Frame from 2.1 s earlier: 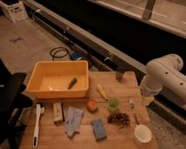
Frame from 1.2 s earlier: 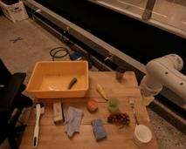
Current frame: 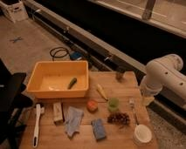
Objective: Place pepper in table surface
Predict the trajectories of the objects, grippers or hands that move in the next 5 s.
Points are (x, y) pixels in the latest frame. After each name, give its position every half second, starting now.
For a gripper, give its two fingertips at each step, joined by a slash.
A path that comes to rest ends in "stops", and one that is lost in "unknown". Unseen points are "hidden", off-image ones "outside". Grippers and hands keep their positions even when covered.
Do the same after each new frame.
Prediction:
robot's right gripper: (144, 106)/(140, 89) (138, 98)/(132, 81) (120, 88)/(112, 70) (121, 88)/(113, 70) (114, 76)/(103, 61) (94, 66)/(80, 55) (92, 64)/(77, 54) (88, 57)/(73, 49) (81, 56)/(67, 48) (79, 66)/(66, 59) (79, 66)/(65, 59)

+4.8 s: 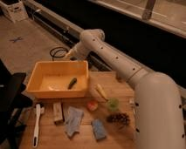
robot's right gripper: (79, 66)/(65, 59) (76, 68)/(62, 63) (75, 73)/(61, 70) (76, 80)/(62, 76) (76, 83)/(62, 78) (77, 83)/(63, 80) (81, 86)/(67, 82) (81, 86)/(68, 82) (79, 87)/(68, 84) (75, 85)/(73, 85) (72, 83)/(71, 82)

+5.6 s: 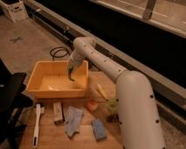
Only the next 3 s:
green pepper: (70, 74) (80, 80) (90, 85) (101, 91) (111, 96) (114, 95) (112, 94)
green plastic cup: (113, 105) (113, 105) (113, 105) (113, 105) (114, 105) (122, 106) (126, 107)
robot's right gripper: (71, 72)/(70, 71) (83, 68)/(82, 68) (96, 75)/(95, 74) (103, 90)/(102, 89) (113, 94)/(112, 93) (117, 92)/(117, 91) (115, 94)/(110, 85)

